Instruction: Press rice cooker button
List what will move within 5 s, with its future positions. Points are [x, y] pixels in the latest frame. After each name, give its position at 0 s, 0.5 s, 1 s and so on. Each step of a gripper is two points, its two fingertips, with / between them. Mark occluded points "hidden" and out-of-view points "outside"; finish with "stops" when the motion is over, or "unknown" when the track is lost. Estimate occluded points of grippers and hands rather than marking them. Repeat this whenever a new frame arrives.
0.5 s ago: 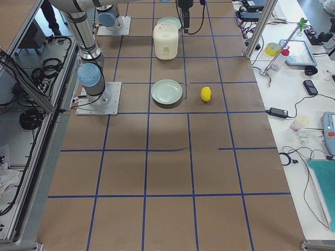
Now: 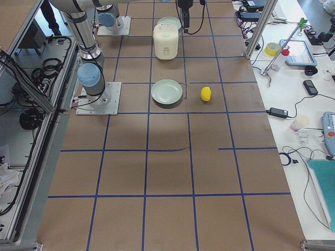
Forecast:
black robot gripper: [186, 33]/[186, 30] [186, 32]/[186, 30] [185, 31]/[185, 30] [185, 31]/[185, 30] [185, 31]/[185, 30] [185, 31]/[185, 30] [183, 29]/[183, 28] [179, 26]/[179, 25] [176, 24]/[176, 23] [172, 27]/[172, 26] [167, 31]/[167, 30]

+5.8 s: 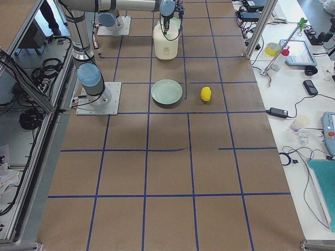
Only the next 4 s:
white rice cooker lid: [166, 30] [166, 30] [166, 30] [166, 27] [166, 22] [166, 15] stops
black robot gripper: [165, 34]/[165, 33] [165, 35]/[165, 34] [165, 36]/[165, 35] [170, 34]/[170, 33] [175, 32]/[175, 31] [183, 32]/[183, 31] [186, 33]/[186, 32] stops

